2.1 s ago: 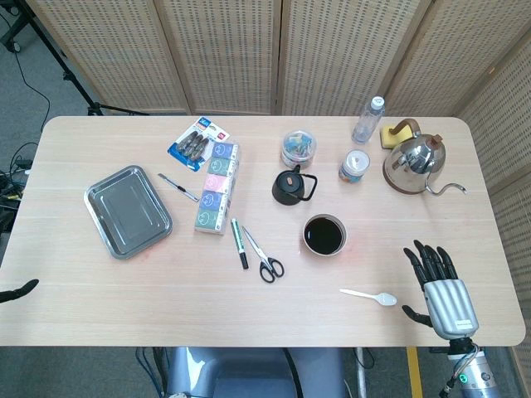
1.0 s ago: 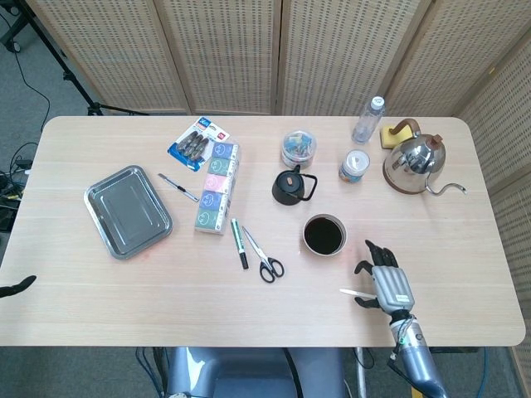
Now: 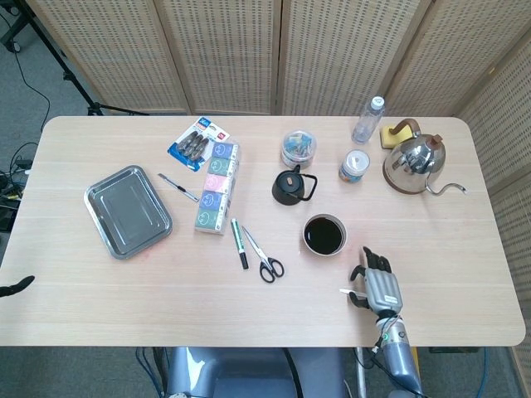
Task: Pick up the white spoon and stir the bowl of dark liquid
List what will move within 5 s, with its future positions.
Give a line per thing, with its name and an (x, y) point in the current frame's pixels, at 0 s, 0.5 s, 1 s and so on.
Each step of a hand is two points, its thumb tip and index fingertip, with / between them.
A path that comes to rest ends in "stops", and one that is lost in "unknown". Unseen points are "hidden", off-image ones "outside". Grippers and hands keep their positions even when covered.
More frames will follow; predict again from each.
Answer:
white plastic spoon: (372, 297) (372, 297) (372, 297) (371, 296) (371, 294) (373, 290) (374, 275) (360, 250) (336, 238) (309, 233) (303, 233)
right robot hand: (351, 293)/(352, 280) (349, 293)/(349, 283) (348, 294)/(348, 285) (349, 294)/(348, 287) (349, 294)/(349, 289) (352, 290)/(352, 285) (355, 276)/(354, 271) (344, 250)/(343, 245) (322, 239)/(321, 234) (296, 232)/(295, 226) (292, 231)/(290, 226)

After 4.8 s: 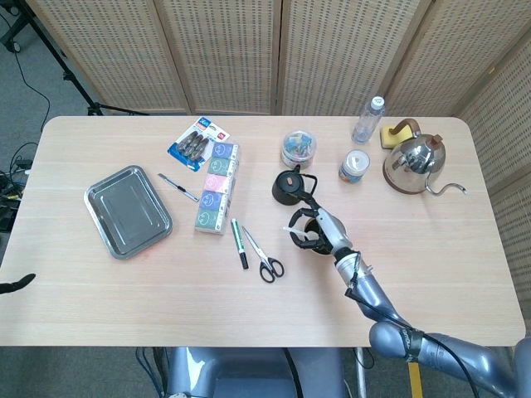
white plastic spoon: (304, 234) (303, 232) (305, 229) (314, 224) (327, 232) (314, 234) (320, 228) (321, 231) (317, 234) (324, 228) (327, 234)
left robot hand: (36, 274)/(12, 214) (36, 274)/(12, 213) (36, 272)/(13, 212) (38, 273)/(16, 211) (39, 274)/(17, 210) (40, 274)/(18, 209) (40, 274)/(19, 208) (42, 274)/(22, 209) stops
right robot hand: (292, 232)/(290, 227) (292, 230)/(290, 225) (296, 227)/(294, 222) (304, 222)/(303, 217) (315, 231)/(314, 226) (304, 232)/(303, 227) (311, 226)/(310, 221) (311, 229)/(310, 224) (306, 233)/(306, 228) (315, 226)/(314, 221) (320, 232)/(319, 227)

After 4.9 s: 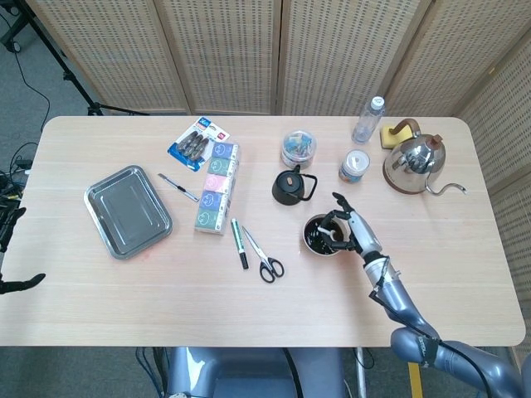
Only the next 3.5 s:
white plastic spoon: (330, 235) (317, 233) (321, 230) (327, 235) (319, 235) (328, 230) (320, 234) (317, 236)
right robot hand: (322, 232)/(322, 227) (310, 230)/(309, 225) (315, 227)/(314, 222) (321, 233)/(321, 228) (313, 231)/(313, 226) (322, 229)/(322, 222) (320, 238)/(322, 205) (351, 250)/(354, 199)

